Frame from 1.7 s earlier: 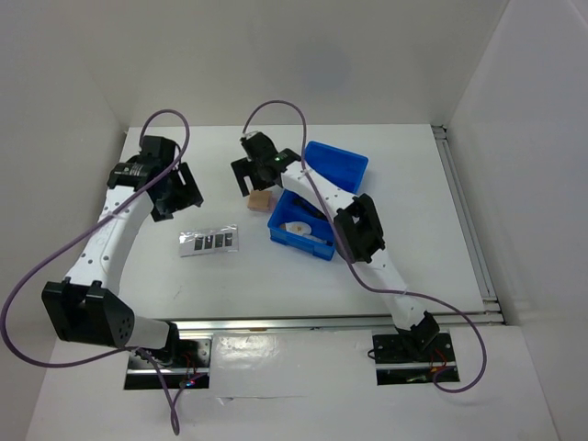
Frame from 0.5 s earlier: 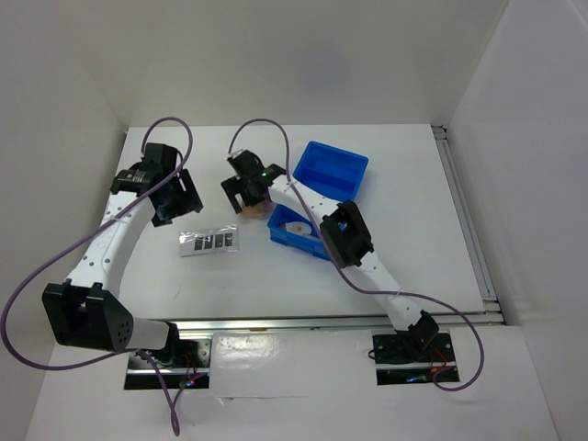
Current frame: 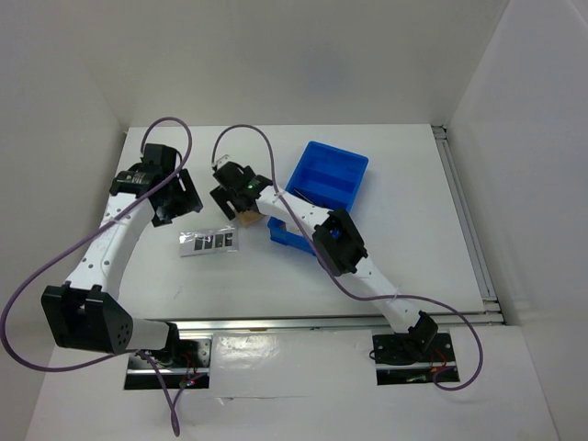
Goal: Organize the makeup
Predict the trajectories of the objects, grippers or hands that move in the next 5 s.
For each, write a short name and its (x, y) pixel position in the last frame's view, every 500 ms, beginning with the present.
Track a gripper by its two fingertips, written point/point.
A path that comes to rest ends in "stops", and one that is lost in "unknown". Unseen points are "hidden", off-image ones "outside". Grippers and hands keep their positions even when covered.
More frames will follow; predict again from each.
tan square compact: (249, 215) (247, 216) (245, 216) (255, 212) (258, 212) stops
robot's right gripper: (234, 210)/(256, 194) (236, 212)/(259, 196) (235, 219)/(259, 204) (238, 219)/(262, 204) (247, 212)/(268, 196) (244, 212)/(260, 200) (241, 212)/(262, 196) (247, 212)/(271, 198) (250, 214)/(275, 202) (247, 214)/(272, 203) (247, 218)/(271, 208)

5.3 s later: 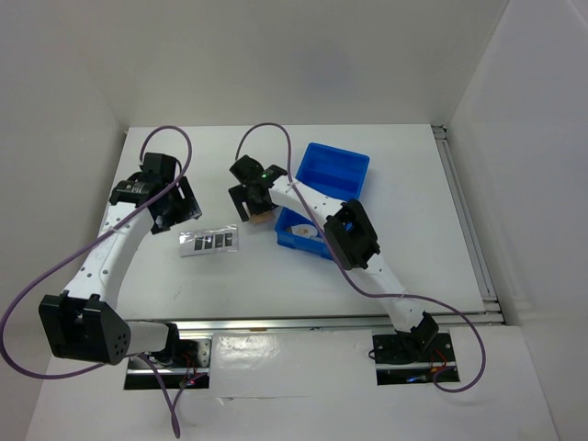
tan square compact: (261, 215) (261, 215) (263, 178) (313, 150) (325, 172) (326, 182) (329, 189) stops
robot's left gripper: (169, 227)/(195, 216) (167, 228)/(193, 217) (165, 226)/(191, 215) (165, 222)/(191, 211) (167, 222)/(193, 212) (168, 222)/(194, 212) (167, 222)/(193, 211) (161, 222)/(188, 210) (167, 221)/(194, 210) (204, 197)/(230, 193) (244, 191)/(269, 194)
robot's right gripper: (248, 219)/(270, 209) (249, 218)/(269, 208) (245, 175)/(267, 168) (303, 143)/(326, 143) (317, 171)/(338, 174) (318, 178)/(340, 181) (300, 175)/(326, 176) (251, 176)/(276, 173) (243, 186)/(268, 182) (321, 129)/(354, 132) (372, 157)/(404, 164)

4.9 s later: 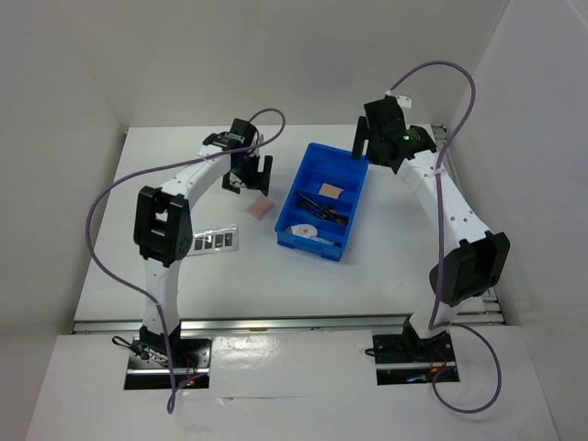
pink square compact: (260, 208) (259, 208) (258, 209) (261, 209) (255, 203) (274, 169) (318, 179) (331, 184) (342, 190) stops
robot's left gripper: (241, 193)/(266, 195) (246, 198)/(270, 202) (248, 203)/(272, 207) (246, 205)/(269, 209) (253, 215)/(256, 215) (280, 159)/(284, 159) (328, 177)/(330, 176) (339, 182)/(342, 181) (332, 183)/(350, 179) (256, 161)/(256, 161) (184, 244)/(197, 234)
robot's right gripper: (364, 154)/(397, 160) (377, 157)/(409, 165) (370, 159)/(401, 166) (368, 157)/(399, 164) (364, 157)/(396, 164) (365, 161)/(397, 169) (377, 170)/(409, 180) stops

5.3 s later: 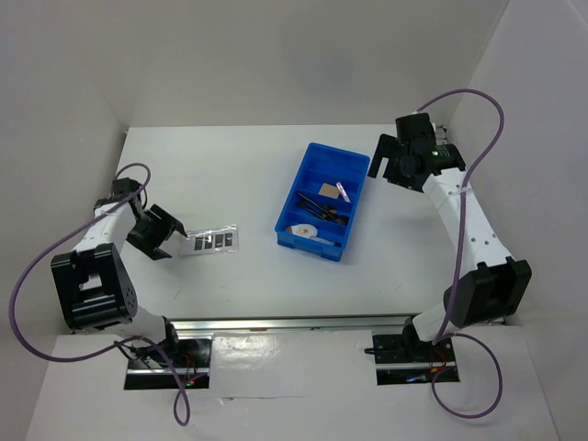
robot's left gripper: (171, 255)/(185, 236) (177, 254)/(190, 235) (184, 257)/(194, 241) (191, 248)/(192, 245) (180, 223)/(180, 223) (175, 221)/(175, 221) (186, 235)/(186, 235) stops
robot's right gripper: (375, 175)/(407, 185) (376, 178)/(408, 187) (376, 178)/(408, 187) (374, 178)/(406, 187) (369, 179)/(401, 187) (233, 193)/(256, 179) (226, 219)/(245, 208) (230, 227)/(248, 218) (233, 235)/(244, 230) (233, 245)/(243, 241) (235, 243)/(238, 242)

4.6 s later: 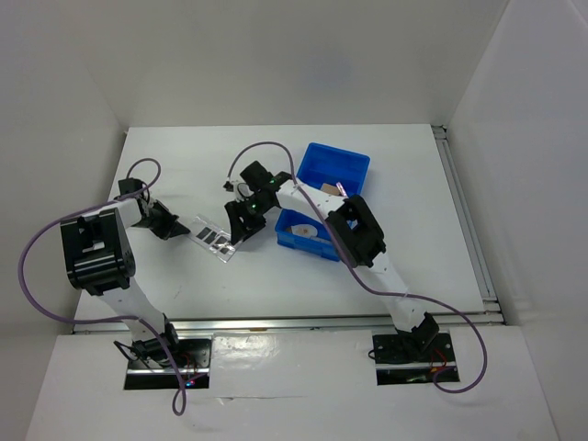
clear eyeshadow palette: (213, 238) (214, 237) (223, 214) (245, 147) (279, 127) (313, 139) (327, 139) (328, 143) (330, 148) (328, 153) (328, 157)
robot's left gripper: (187, 231)/(187, 231) (187, 231)/(187, 231) (180, 234)/(190, 223) (165, 209)/(183, 191) (168, 213)/(186, 195) (168, 217)/(186, 199) (167, 221)/(186, 202) (169, 226)/(188, 206) stops
robot's right gripper: (232, 245)/(242, 241) (237, 242)/(237, 242) (238, 227)/(238, 227) (247, 153)/(247, 153) (314, 129)/(314, 129) (351, 150)/(351, 150) (358, 152)/(358, 152) (361, 154)/(361, 154) (361, 161)/(361, 161) (357, 166)/(357, 166) (346, 169)/(346, 169)

